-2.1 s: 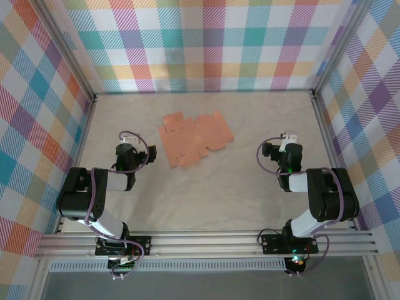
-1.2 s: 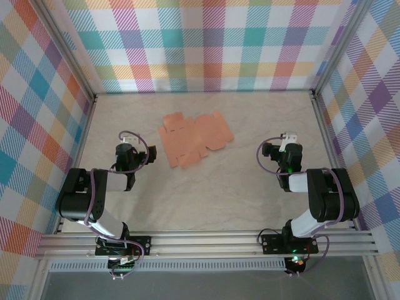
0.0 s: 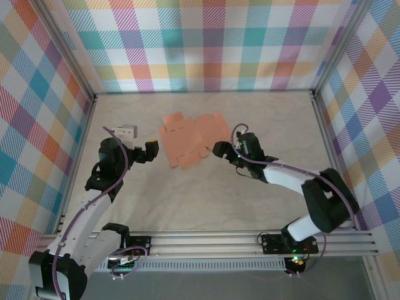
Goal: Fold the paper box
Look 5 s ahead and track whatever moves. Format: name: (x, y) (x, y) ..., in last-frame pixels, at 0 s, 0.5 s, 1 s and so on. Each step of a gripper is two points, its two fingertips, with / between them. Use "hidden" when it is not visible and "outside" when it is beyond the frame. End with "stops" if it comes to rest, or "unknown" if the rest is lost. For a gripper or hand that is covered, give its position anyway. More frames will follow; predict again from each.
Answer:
salmon-pink paper box: (194, 139) (194, 139) (196, 138) (203, 139) (205, 141) (197, 142) (194, 142) (196, 143) (198, 143) stops
robot's left gripper: (131, 135)/(154, 139) (133, 138)/(156, 141) (134, 141)/(156, 144) (137, 143)/(159, 144) (140, 145)/(161, 145) (142, 142)/(163, 143) (147, 138)/(166, 137) (164, 143)/(166, 143) (170, 149)/(170, 149) (178, 163)/(185, 154) (161, 132)/(179, 126)
robot's right gripper: (216, 144)/(230, 150) (204, 151)/(209, 155) (206, 147)/(206, 148) (217, 149)/(217, 149) (227, 145)/(227, 145) (217, 138)/(223, 137) (222, 139)/(238, 139) (224, 145)/(240, 145) (229, 139)/(245, 145) (225, 150)/(238, 161) (227, 148)/(239, 160)

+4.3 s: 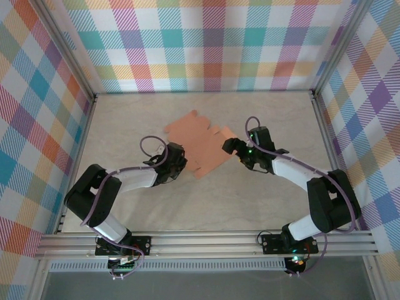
salmon-pink paper box: (199, 143) (201, 143) (202, 142) (203, 142) (203, 144) (199, 148) (190, 152) (195, 155) (200, 158) stops
robot's left gripper: (182, 159)/(182, 159) (162, 150)/(180, 138) (182, 135)/(189, 133) (185, 142)/(189, 140) (185, 145)/(188, 142) (181, 151)/(185, 147) (167, 150)/(185, 141) (173, 154)/(184, 150) (184, 162)/(189, 159) stops
robot's right gripper: (225, 144)/(239, 154) (227, 149)/(239, 161) (226, 148)/(238, 160) (224, 150)/(236, 161) (220, 150)/(226, 157) (221, 151)/(223, 153) (218, 146)/(218, 146) (222, 146)/(222, 146) (219, 149)/(226, 148) (227, 147)/(232, 147) (229, 143)/(232, 143)

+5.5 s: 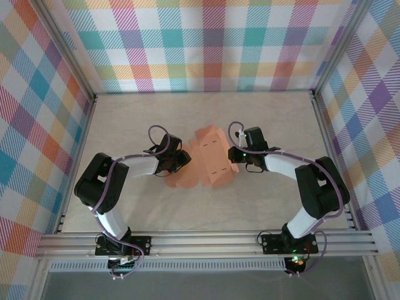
salmon-pink paper box: (202, 159) (208, 154) (211, 152) (210, 151) (212, 149) (214, 146) (213, 143) (211, 144) (208, 151) (204, 161) (206, 160)
robot's left gripper: (183, 162)/(189, 159) (178, 164)/(192, 156) (158, 160)/(176, 150) (155, 159)/(173, 148) (155, 157)/(173, 148) (155, 157)/(173, 148) (155, 157)/(173, 148) (155, 157)/(173, 148) (156, 155)/(175, 147) (169, 124)/(185, 124) (185, 122)/(198, 122)
robot's right gripper: (231, 150)/(232, 150) (230, 148)/(230, 148) (239, 137)/(239, 137) (233, 135)/(233, 135) (231, 131)/(231, 131) (232, 129)/(232, 129) (229, 128)/(229, 128) (227, 127)/(227, 127) (224, 134)/(224, 133) (224, 141)/(224, 141) (224, 136)/(224, 136)

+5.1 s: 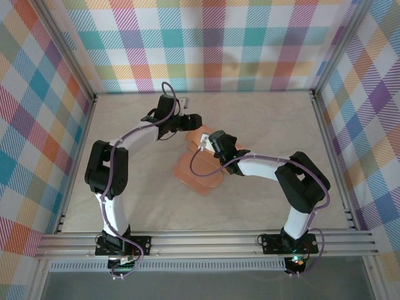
salmon-pink paper box: (207, 159) (208, 156) (209, 156) (208, 156) (207, 157) (206, 157) (206, 156) (206, 154) (207, 151) stops
robot's left gripper: (190, 121)/(202, 121) (196, 122)/(207, 122) (200, 125)/(208, 124) (205, 125)/(208, 124) (203, 128)/(207, 126) (202, 127)/(206, 125) (201, 127)/(207, 123) (185, 130)/(199, 122) (173, 137)/(185, 129) (170, 135)/(180, 127) (178, 135)/(186, 130)

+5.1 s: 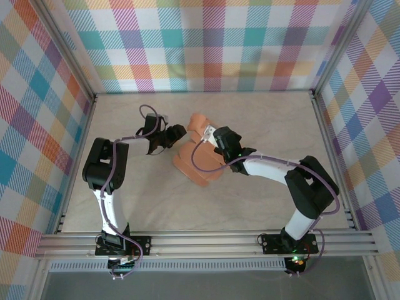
robot's left gripper: (180, 136)/(187, 131) (190, 135)/(197, 131) (191, 136)/(198, 132) (194, 135)/(201, 131) (202, 136)/(208, 134) (208, 142)/(215, 141) (206, 143)/(216, 143) (183, 134)/(195, 133) (165, 128)/(177, 123) (170, 127)/(179, 122) (177, 129)/(184, 126)
robot's right gripper: (226, 131)/(226, 130) (227, 133)/(227, 133) (228, 134)/(228, 134) (228, 133)/(228, 133) (228, 133)/(229, 133) (229, 133)/(229, 133) (229, 133)/(229, 133) (229, 133)/(230, 133) (222, 130)/(223, 130) (214, 132)/(214, 132) (213, 134)/(213, 134)

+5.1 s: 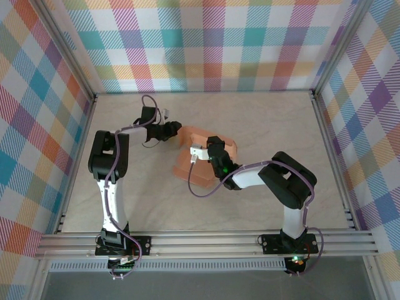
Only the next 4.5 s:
robot's left gripper: (177, 132)/(184, 129) (180, 136)/(186, 134) (182, 134)/(188, 132) (181, 138)/(186, 137) (182, 134)/(188, 134) (187, 135)/(192, 136) (190, 136)/(195, 137) stops
robot's right gripper: (213, 135)/(213, 135) (213, 136)/(213, 136) (214, 136)/(214, 136) (214, 131)/(214, 131) (212, 133)/(212, 133) (211, 135)/(211, 134) (211, 137)/(211, 136) (210, 138)/(210, 138) (210, 138)/(210, 137) (206, 142)/(207, 136)

